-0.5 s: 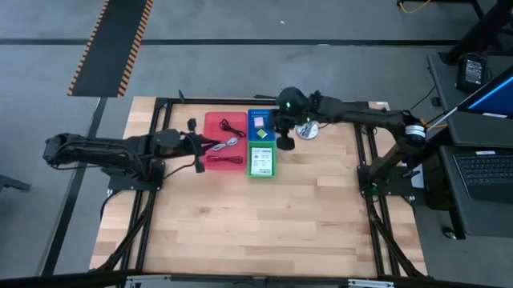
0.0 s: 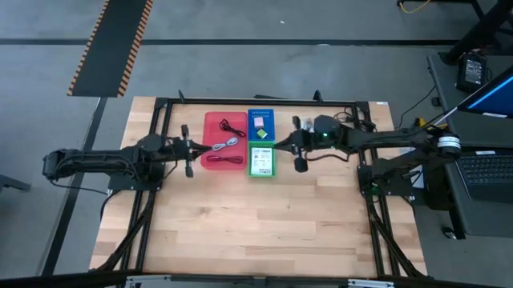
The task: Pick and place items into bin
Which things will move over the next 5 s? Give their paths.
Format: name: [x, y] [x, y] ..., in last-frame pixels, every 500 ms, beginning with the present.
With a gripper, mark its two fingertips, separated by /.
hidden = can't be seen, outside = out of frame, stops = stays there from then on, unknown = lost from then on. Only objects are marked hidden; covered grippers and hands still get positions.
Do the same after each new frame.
robot's left gripper: [213, 149]/[213, 149] [205, 146]/[205, 146] [204, 147]/[204, 147] [203, 149]/[203, 149] [202, 143]/[202, 143] stops
robot's right gripper: [273, 146]/[273, 146] [279, 148]/[279, 148] [279, 157]/[279, 157] [280, 161]/[280, 161] [286, 162]/[286, 162] [314, 166]/[314, 166] [326, 172]/[326, 172] stops

